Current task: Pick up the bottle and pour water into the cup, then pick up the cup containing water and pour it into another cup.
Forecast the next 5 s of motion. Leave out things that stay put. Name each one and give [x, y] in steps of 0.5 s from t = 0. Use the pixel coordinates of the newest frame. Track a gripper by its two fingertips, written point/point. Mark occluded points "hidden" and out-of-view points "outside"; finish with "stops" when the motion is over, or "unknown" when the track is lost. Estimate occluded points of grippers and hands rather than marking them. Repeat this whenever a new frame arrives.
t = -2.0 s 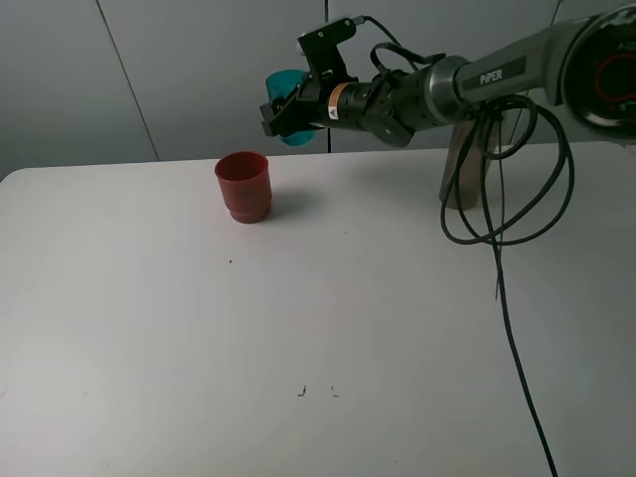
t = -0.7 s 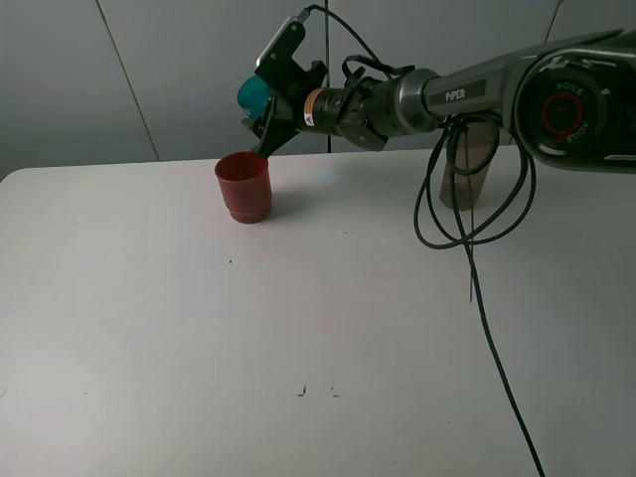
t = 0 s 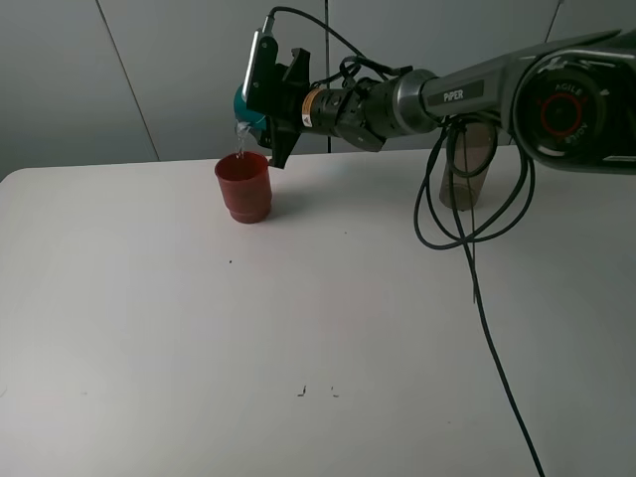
teal translucent cup: [265, 105] [264, 106] [264, 107] [264, 107] [263, 106] [260, 102] [257, 99] [253, 96] [266, 88] [296, 80] [358, 115]
black robot gripper: [252, 129]/[262, 85] [256, 131]/[259, 84] [260, 133]/[256, 84] [264, 133]/[252, 84] [269, 128]/[245, 86] [269, 122]/[239, 85] [267, 117]/[234, 82] [254, 118]/[240, 76] [249, 109]/[268, 73] [267, 92]/[302, 74] [324, 122]/[365, 107]

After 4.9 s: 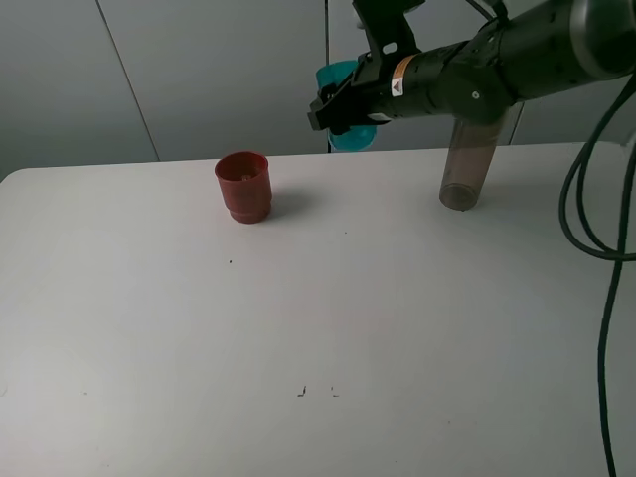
teal translucent cup: [347, 106] [416, 158] [487, 207] [477, 210] [466, 212] [457, 215] [449, 219] [442, 222] stops
black robot gripper: [313, 114]/[354, 99] [380, 160]/[424, 144] [447, 203]/[494, 188] [438, 207]/[487, 191] [429, 211]/[480, 195] [420, 215]/[474, 198] [412, 218]/[467, 201] [405, 221]/[461, 203] [416, 215]/[475, 196] [453, 197]/[520, 175] [558, 157]/[632, 134]

